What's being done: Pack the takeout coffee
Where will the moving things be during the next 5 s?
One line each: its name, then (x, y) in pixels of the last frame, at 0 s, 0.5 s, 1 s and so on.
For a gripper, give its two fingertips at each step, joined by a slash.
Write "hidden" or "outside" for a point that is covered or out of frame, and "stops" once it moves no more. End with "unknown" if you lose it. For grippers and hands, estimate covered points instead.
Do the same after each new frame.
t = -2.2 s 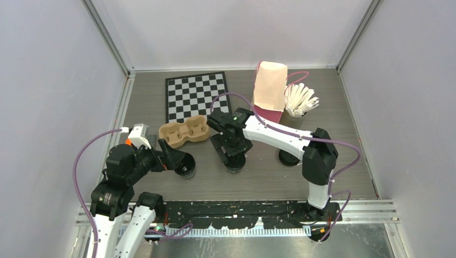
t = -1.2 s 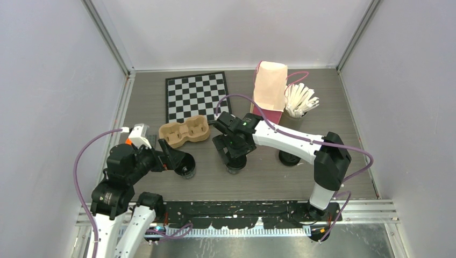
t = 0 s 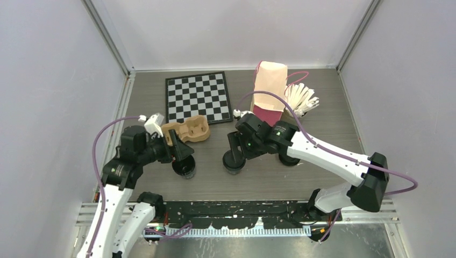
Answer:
robot's left gripper: (180, 151)/(193, 149) (205, 155)/(215, 154) (213, 157)/(223, 155) (218, 162)/(227, 159) (222, 162)/(228, 160) (223, 162)/(228, 161) (223, 165)/(228, 163) (214, 165)/(225, 163) (216, 159)/(226, 158) (221, 158)/(228, 157) (222, 158)/(228, 157)
robot's right gripper: (233, 159)/(250, 154) (240, 156)/(252, 154) (234, 155)/(247, 154) (235, 161)/(246, 159) (235, 161)/(244, 160) (237, 162)/(244, 161) (237, 162)/(243, 161) (235, 162)/(241, 159) (235, 162)/(242, 158) (237, 160)/(251, 158) (238, 165)/(250, 168)

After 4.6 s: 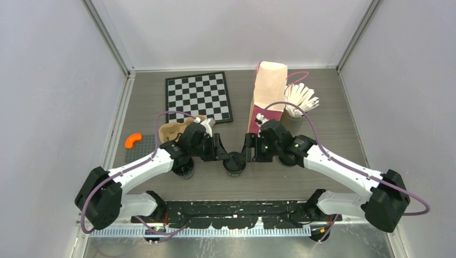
robot's left gripper: (221, 158)/(228, 157) (221, 158)/(228, 157) (222, 158)/(228, 158) (222, 159)/(228, 158) (222, 159)/(228, 158) (223, 161)/(229, 160) (227, 163)/(232, 163) (227, 164)/(233, 164) (215, 141)/(231, 143) (180, 156)/(198, 161) (175, 161)/(194, 166)
robot's right gripper: (239, 160)/(252, 160) (237, 167)/(247, 169) (237, 167)/(243, 170) (239, 167)/(243, 169) (240, 167)/(243, 170) (246, 165)/(252, 168) (246, 159)/(252, 160) (245, 162)/(253, 163) (241, 159)/(258, 154) (232, 169)/(249, 158) (228, 173)/(244, 159)

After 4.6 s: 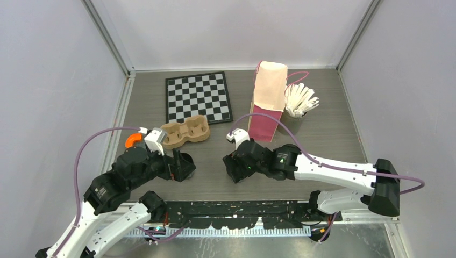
black coffee cup with lid: (238, 170) (238, 170) (238, 170) (243, 169) (248, 168) (258, 167) (271, 165) stops
robot's left gripper: (177, 160)/(195, 165) (174, 161)/(193, 166) (172, 160)/(190, 165) (171, 160)/(190, 165) (171, 161)/(189, 165) (170, 161)/(189, 166) (170, 161)/(189, 166) (170, 161)/(189, 166) (170, 160)/(189, 165) (175, 160)/(196, 161) (187, 153)/(202, 155)
robot's right gripper: (230, 173)/(246, 160) (227, 170)/(244, 156) (228, 173)/(244, 158) (231, 175)/(247, 160) (235, 173)/(251, 161) (262, 165)/(281, 161) (267, 164)/(286, 162) (264, 160)/(284, 159) (265, 158)/(287, 156) (249, 156)/(268, 154) (242, 151)/(260, 150)

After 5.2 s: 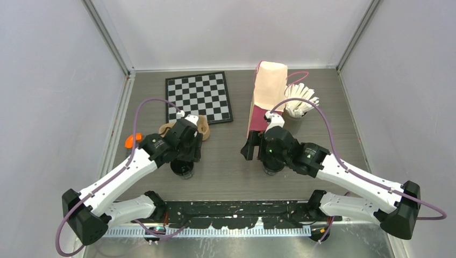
open black coffee cup: (184, 165) (182, 167) (183, 163) (181, 164) (182, 161) (194, 147) (219, 164) (226, 168) hidden (227, 167) (227, 167)
robot's left gripper: (188, 154)/(199, 156) (187, 157)/(193, 158) (190, 157)/(191, 157) (188, 160)/(188, 160) (185, 155)/(186, 155) (198, 143)/(199, 143) (226, 164)/(226, 164) (233, 171)/(234, 171) (235, 167)/(241, 173) (213, 150)/(232, 166) (192, 156)/(211, 172)
robot's right gripper: (242, 151)/(260, 150) (248, 160)/(265, 158) (250, 160)/(268, 157) (251, 159)/(269, 156) (253, 158)/(272, 155) (259, 158)/(279, 158) (280, 144)/(301, 150) (300, 142)/(317, 150) (298, 154)/(309, 160) (299, 152)/(303, 154) (299, 153)/(304, 157)

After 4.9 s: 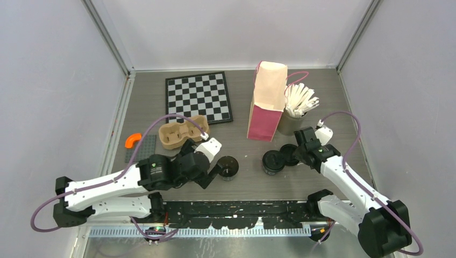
robot's left gripper: (193, 156)/(211, 173) (189, 155)/(208, 172) (188, 155)/(207, 171) (186, 155)/(205, 171) (178, 152)/(199, 166) stops

